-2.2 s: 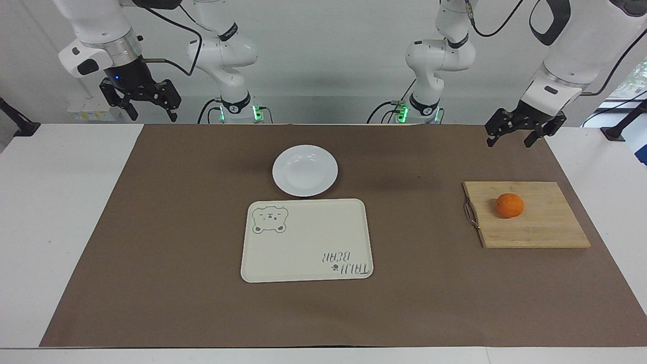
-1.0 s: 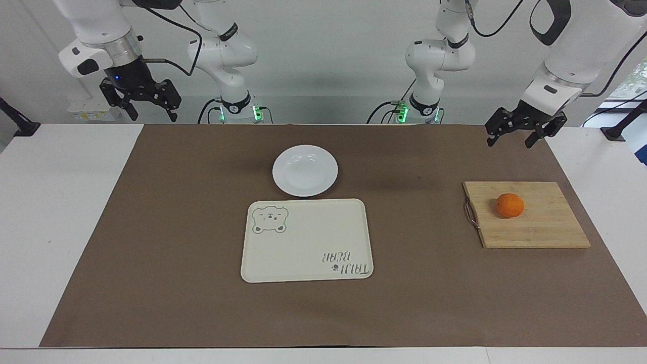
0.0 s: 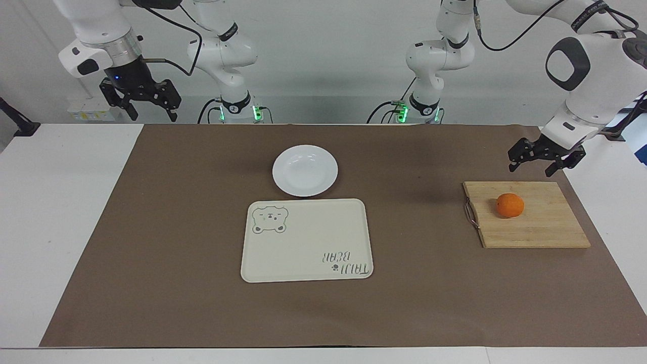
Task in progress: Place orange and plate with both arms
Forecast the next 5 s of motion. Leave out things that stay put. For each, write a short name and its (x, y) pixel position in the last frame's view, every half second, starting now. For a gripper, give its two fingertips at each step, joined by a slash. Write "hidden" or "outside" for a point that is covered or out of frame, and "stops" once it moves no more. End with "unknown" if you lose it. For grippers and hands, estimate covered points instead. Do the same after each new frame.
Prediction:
orange: (511, 205) (511, 205) (511, 206) (511, 207) (517, 205) (525, 191) (524, 169) (508, 161) (458, 160) (412, 160) (367, 162)
robot's left gripper: (515, 171)/(549, 174) (518, 187)/(549, 190) (508, 202)/(537, 205) (497, 207)/(524, 210) (501, 209)/(522, 211) (514, 194)/(537, 196) (501, 166)/(527, 166) (490, 162)/(516, 162) (435, 163)/(460, 162) (379, 164)/(402, 163) (323, 162)/(344, 161)

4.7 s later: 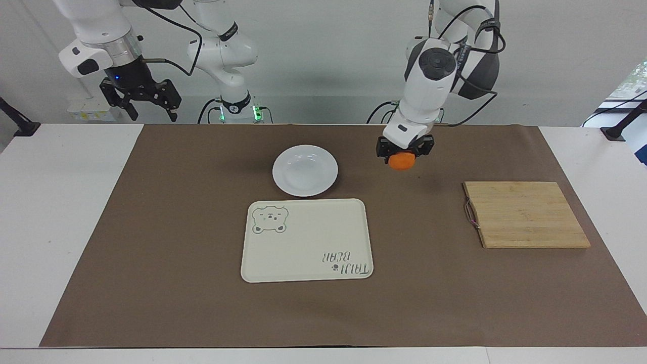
orange: (401, 160) (340, 163) (311, 167) (306, 172) stops
robot's left gripper: (355, 164)/(376, 162) (307, 169)/(327, 167) (295, 176)/(314, 173) (290, 174)/(314, 170) (318, 165)/(345, 160) (371, 167)/(401, 165) (434, 175)/(466, 176) (486, 166)/(520, 166) (491, 144)/(525, 143) (490, 138)/(524, 138) (491, 138)/(524, 138)
robot's right gripper: (137, 117)/(173, 119) (137, 117)/(173, 119) (137, 117)/(173, 119) (137, 117)/(173, 119) (137, 117)/(173, 119) (137, 117)/(173, 119) (137, 117)/(174, 119) (138, 118)/(175, 119) (184, 146)/(213, 141) (231, 175)/(251, 166) (257, 176)/(271, 163)

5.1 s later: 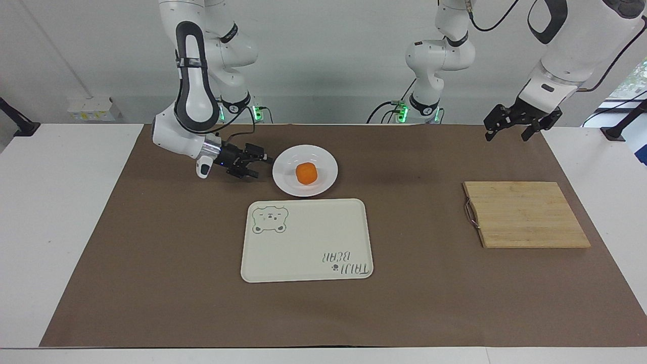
orange: (307, 173) (307, 173) (307, 173) (310, 173) (316, 176) (304, 176) (311, 189) (315, 212) stops
white plate: (305, 170) (305, 170) (305, 170) (306, 170) (310, 172) (312, 189) (312, 205) (308, 228) (306, 222) stops
robot's right gripper: (259, 175)/(272, 162) (275, 174)/(287, 162) (280, 171)/(291, 161) (287, 169)/(289, 167) (288, 176)/(289, 175) (288, 191)/(288, 191) (286, 215)/(286, 215) (283, 226)/(284, 226) (282, 220)/(283, 219) (279, 222)/(285, 218) (246, 228)/(268, 219)

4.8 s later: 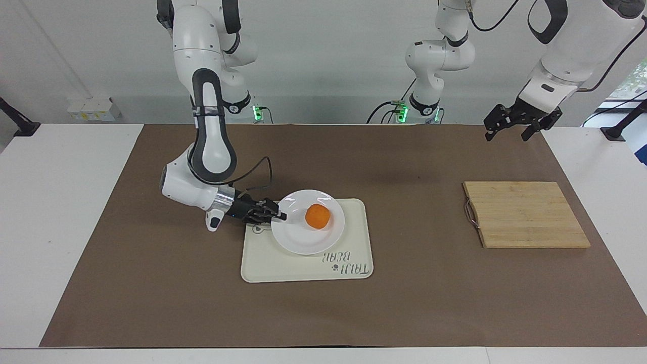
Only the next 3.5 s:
robot's right gripper: (263, 226)/(279, 218) (219, 224)/(246, 218) (184, 187)/(214, 186) (147, 156)/(178, 158) (131, 128)/(167, 130) (136, 122)/(175, 123) stops

